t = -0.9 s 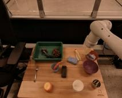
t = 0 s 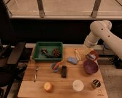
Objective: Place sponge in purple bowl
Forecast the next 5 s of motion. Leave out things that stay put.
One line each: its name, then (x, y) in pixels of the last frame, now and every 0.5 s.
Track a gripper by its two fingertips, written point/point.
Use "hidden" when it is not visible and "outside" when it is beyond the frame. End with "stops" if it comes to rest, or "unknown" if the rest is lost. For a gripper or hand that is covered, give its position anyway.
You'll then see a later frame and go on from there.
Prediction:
robot's right gripper: (84, 56)/(82, 48) (84, 56)/(82, 48) (84, 56)/(82, 48) (77, 57)/(75, 50) (73, 60)/(71, 54) (71, 61)/(70, 56) (71, 64)/(69, 56) (71, 64)/(69, 56) (71, 65)/(70, 56) (71, 65)/(70, 59) (71, 63)/(70, 62)

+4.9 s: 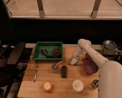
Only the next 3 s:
blue sponge: (73, 62) (74, 60) (78, 55) (82, 52) (86, 57) (89, 61) (90, 64)
robot's right gripper: (71, 63)/(70, 62) (71, 61)/(71, 60) (73, 53)/(73, 53) (79, 51)/(79, 50) (83, 60)/(83, 55) (87, 67)/(88, 59) (86, 67)/(87, 59)

